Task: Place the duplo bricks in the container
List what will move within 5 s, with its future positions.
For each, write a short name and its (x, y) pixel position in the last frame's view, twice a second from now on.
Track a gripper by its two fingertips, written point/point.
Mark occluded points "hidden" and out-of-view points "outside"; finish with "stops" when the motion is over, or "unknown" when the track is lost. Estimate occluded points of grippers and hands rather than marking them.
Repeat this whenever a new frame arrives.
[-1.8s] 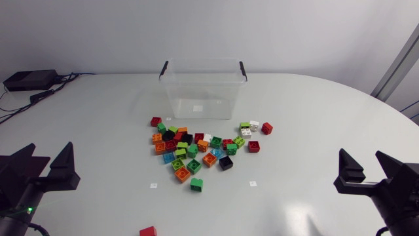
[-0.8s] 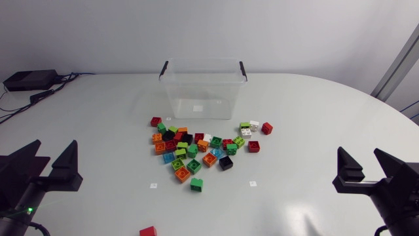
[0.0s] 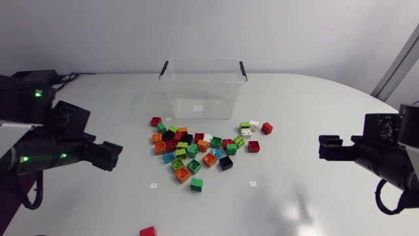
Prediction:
red duplo brick: (149, 233) (149, 233) (149, 233) (149, 233) (149, 233) (143, 219) (151, 158) (160, 127) (169, 97) (178, 66) (180, 83)
red duplo brick: (267, 128) (267, 128) (267, 128) (267, 128) (267, 128) (267, 128) (267, 128) (262, 116) (258, 104) (253, 92) (240, 81)
robot's left gripper: (96, 141)/(124, 152) (130, 181)/(145, 209) (138, 216)/outside (149, 229)/outside outside (143, 223)/(144, 232) (152, 162)/(155, 168) (158, 119)/(163, 123) (169, 84)/(174, 86) (179, 67)/(184, 68) (176, 65)/(189, 66)
robot's right gripper: (315, 140)/(349, 141) (308, 148)/(339, 146) (302, 152)/(330, 146) (297, 152)/(324, 146) (289, 148)/(314, 141) (265, 139)/(286, 132) (259, 135)/(274, 129) (262, 133)/(268, 130) (264, 118)/(268, 116) (246, 95)/(251, 93) (232, 70)/(237, 68)

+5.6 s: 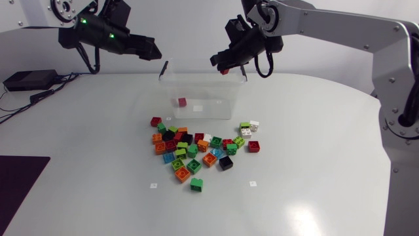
red duplo brick: (224, 69) (225, 71) (214, 104) (206, 107) (201, 109) stops
red duplo brick: (156, 122) (156, 122) (156, 122) (156, 122) (156, 122) (156, 122) (156, 122) (152, 126) (144, 109) (155, 89) (169, 72)
robot's left gripper: (141, 56)/(163, 60) (123, 85)/(142, 94) (127, 103)/(141, 117) (142, 112)/(146, 131) (150, 109)/(150, 127) (154, 113)/(152, 131) (158, 120)/(155, 132) (154, 128)/(153, 133) (142, 110)/(142, 117) (154, 93)/(157, 101) (167, 77)/(171, 83)
robot's right gripper: (218, 71)/(223, 70) (219, 74)/(224, 73) (208, 78)/(225, 74) (217, 76)/(239, 69) (227, 118)/(248, 108) (235, 136)/(255, 126) (242, 152)/(262, 143) (246, 156)/(268, 150) (247, 152)/(267, 148) (249, 148)/(263, 146) (251, 147)/(259, 146)

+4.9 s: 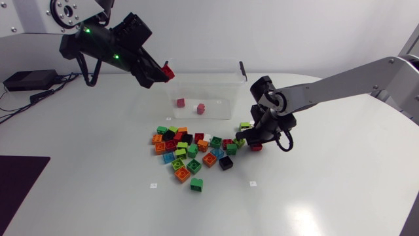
red duplo brick: (167, 73) (178, 68) (180, 68) (191, 85) (200, 98) stops
red duplo brick: (256, 146) (261, 139) (251, 111) (239, 90) (227, 72) (220, 74) (217, 88) (213, 102) stops
orange duplo brick: (157, 140) (157, 140) (157, 140) (157, 140) (157, 140) (157, 140) (157, 140) (157, 140) (157, 140) (158, 142) (156, 150)
orange duplo brick: (160, 148) (160, 148) (160, 148) (160, 148) (160, 148) (160, 148) (160, 148) (160, 148) (162, 147) (164, 148) (164, 159)
robot's left gripper: (164, 76)/(168, 82) (174, 71)/(180, 76) (176, 68)/(185, 75) (152, 59)/(169, 75) (133, 85)/(147, 107) (131, 114)/(141, 137) (138, 123)/(143, 146) (148, 134)/(150, 156) (158, 131)/(157, 151) (160, 140)/(159, 151) (156, 150)/(155, 157)
robot's right gripper: (250, 147)/(260, 145) (255, 141)/(263, 139) (244, 112)/(253, 111) (231, 84)/(240, 83) (222, 72)/(230, 71) (212, 70)/(220, 69) (205, 69)/(222, 66) (212, 57)/(238, 54) (229, 98)/(255, 92) (249, 121)/(273, 116) (251, 128)/(273, 124)

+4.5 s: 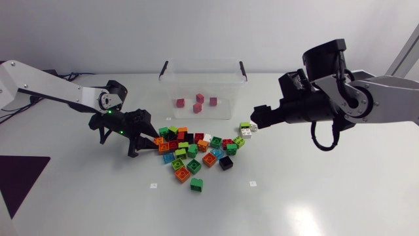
orange duplo brick: (158, 142) (156, 150) (163, 121) (169, 91) (173, 66) (180, 69) (189, 106) stops
white duplo brick: (246, 133) (246, 133) (246, 133) (246, 133) (247, 132) (250, 125) (247, 101) (233, 73) (225, 71) (217, 98) (208, 110)
orange duplo brick: (164, 148) (164, 159) stops
robot's left gripper: (160, 140)/(159, 151) (156, 150)/(155, 157) (155, 128)/(154, 137) (168, 89)/(170, 96) (172, 69)/(177, 75) (176, 62)/(182, 66) (171, 61)/(188, 73) (139, 70)/(158, 86) (134, 101)/(149, 120) (143, 117)/(155, 135) (154, 122)/(162, 139)
robot's right gripper: (249, 121)/(273, 116) (251, 128)/(273, 124) (240, 132)/(260, 129) (240, 136)/(256, 133) (242, 137)/(251, 136) (246, 126)/(255, 125) (242, 103)/(250, 102) (227, 76)/(236, 75) (218, 74)/(227, 73) (211, 72)/(225, 71) (215, 66)/(239, 64)

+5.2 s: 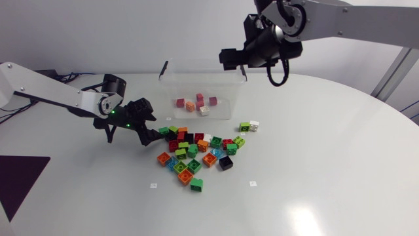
green duplo brick: (164, 132) (164, 132) (162, 134) (154, 130) (151, 111) (161, 90) (166, 72) (175, 62) (179, 80) (183, 97) (186, 108)
white duplo brick: (253, 126) (253, 126) (253, 126) (255, 127) (254, 127) (256, 127) (255, 125) (264, 119) (250, 98) (237, 78) (224, 65)
robot's left gripper: (157, 121)/(164, 139) (164, 128)/(168, 143) (161, 137)/(162, 142) (153, 132)/(155, 137) (153, 116)/(154, 122) (161, 94)/(163, 99) (166, 77)/(169, 81) (174, 67)/(178, 71) (174, 65)/(186, 75) (151, 69)/(167, 87) (144, 123)/(154, 144)
robot's right gripper: (224, 70)/(249, 68) (250, 104)/(274, 103) (252, 125)/(273, 124) (247, 122)/(268, 122) (248, 131)/(267, 131) (249, 130)/(263, 130) (250, 127)/(260, 127) (259, 121)/(268, 121) (253, 94)/(263, 93) (234, 62)/(244, 62) (218, 65)/(227, 64)

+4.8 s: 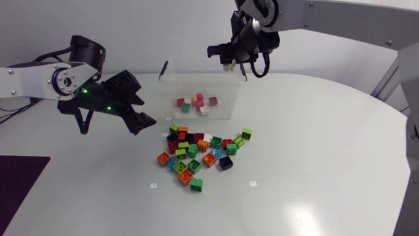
white duplo brick: (228, 66) (217, 64) (213, 86) (225, 104) stops
orange duplo brick: (164, 159) (164, 159) (164, 159) (164, 159) (164, 157) (161, 157) (150, 155) (150, 127) (160, 100) (171, 82) (177, 95)
lime green duplo brick: (247, 134) (247, 134) (247, 134) (247, 134) (247, 134) (247, 134) (247, 134) (247, 134) (246, 134) (244, 130) (236, 110)
robot's left gripper: (145, 106)/(157, 126) (143, 136)/(152, 158) (150, 145)/(158, 168) (158, 150)/(166, 172) (161, 149)/(168, 166) (162, 155)/(165, 162) (149, 157)/(152, 165) (147, 130)/(152, 138) (157, 94)/(163, 101) (170, 76)/(176, 83) (182, 67)/(189, 72)
robot's right gripper: (224, 66)/(233, 65) (212, 65)/(220, 64) (201, 60)/(217, 58) (216, 60)/(240, 57) (239, 99)/(263, 95) (242, 128)/(265, 124) (239, 127)/(257, 121) (243, 137)/(254, 125) (243, 139)/(251, 131) (245, 141)/(248, 137) (250, 130)/(253, 127)

